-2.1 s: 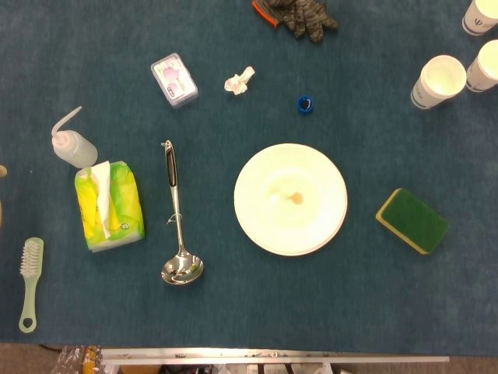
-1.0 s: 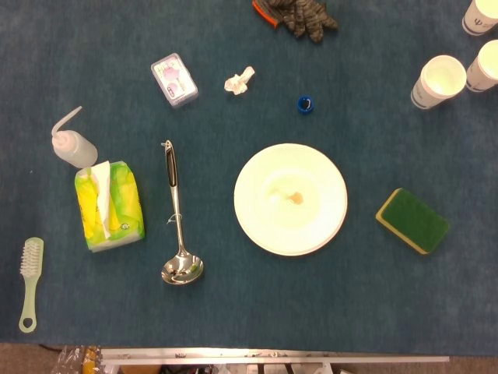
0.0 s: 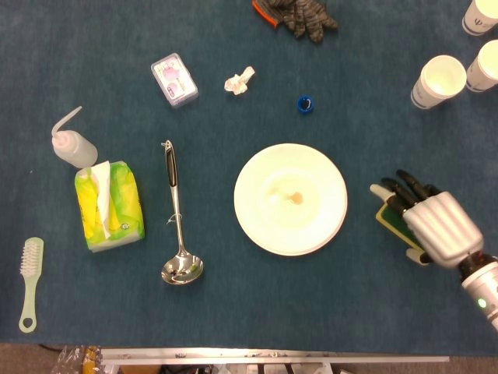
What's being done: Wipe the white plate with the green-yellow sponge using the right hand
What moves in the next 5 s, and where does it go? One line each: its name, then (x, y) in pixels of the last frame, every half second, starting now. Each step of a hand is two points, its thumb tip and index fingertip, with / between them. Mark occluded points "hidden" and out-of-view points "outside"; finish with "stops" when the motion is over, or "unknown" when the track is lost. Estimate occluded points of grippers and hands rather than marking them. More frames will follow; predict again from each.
green-yellow sponge: (412, 221) (415, 218) (419, 211) (417, 202) (410, 196) (398, 191) (360, 186) (330, 187) (297, 199) (280, 201) (282, 191)
five-fingered robot hand: (409, 252)/(372, 188) (421, 250)/(386, 185) (434, 236)/(405, 170) (433, 225)/(409, 167) (426, 220)/(405, 171) (412, 214)/(393, 166) (374, 208)/(350, 161) (347, 209)/(319, 163) (317, 217)/(286, 175) (299, 219)/(266, 180) (302, 210)/(271, 169)

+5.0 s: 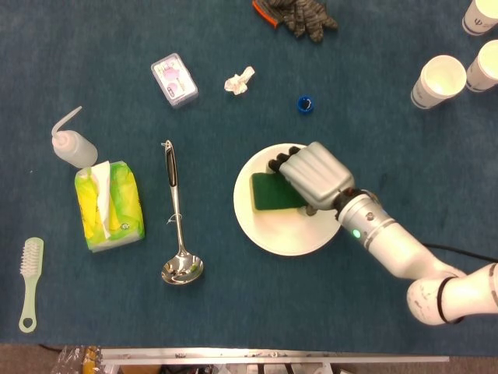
green-yellow sponge: (282, 191) (287, 194) (277, 192) (262, 195) (272, 193) (278, 191) (259, 201) (266, 199) (284, 195) (301, 190) (294, 194)
white plate: (290, 199) (290, 199) (290, 199) (290, 199) (290, 199) (290, 199) (290, 199) (292, 199) (300, 198) (308, 196) (302, 196)
five-fingered robot hand: (302, 210)/(271, 169) (306, 212)/(274, 172) (296, 210)/(264, 170) (283, 212)/(251, 172) (292, 210)/(261, 170) (298, 209)/(267, 169) (280, 218)/(249, 179) (287, 216)/(257, 177) (305, 213)/(274, 174) (322, 209)/(290, 169) (315, 212)/(284, 172)

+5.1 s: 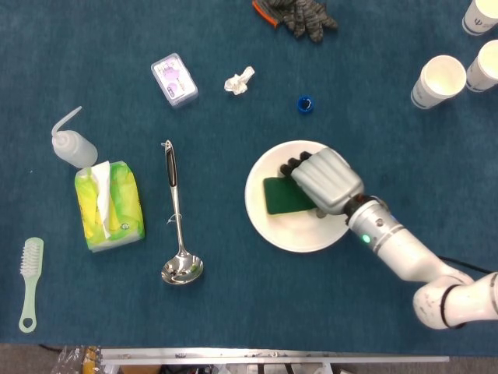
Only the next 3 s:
green-yellow sponge: (293, 195) (271, 194) (277, 193) (302, 177) (368, 187) (374, 190) (369, 190)
white plate: (301, 196) (285, 198) stops
five-fingered robot hand: (314, 212)/(282, 173) (293, 211)/(262, 172) (298, 211)/(267, 171) (324, 198)/(294, 154) (387, 208)/(359, 163) (400, 207)/(370, 156) (437, 186)/(412, 125)

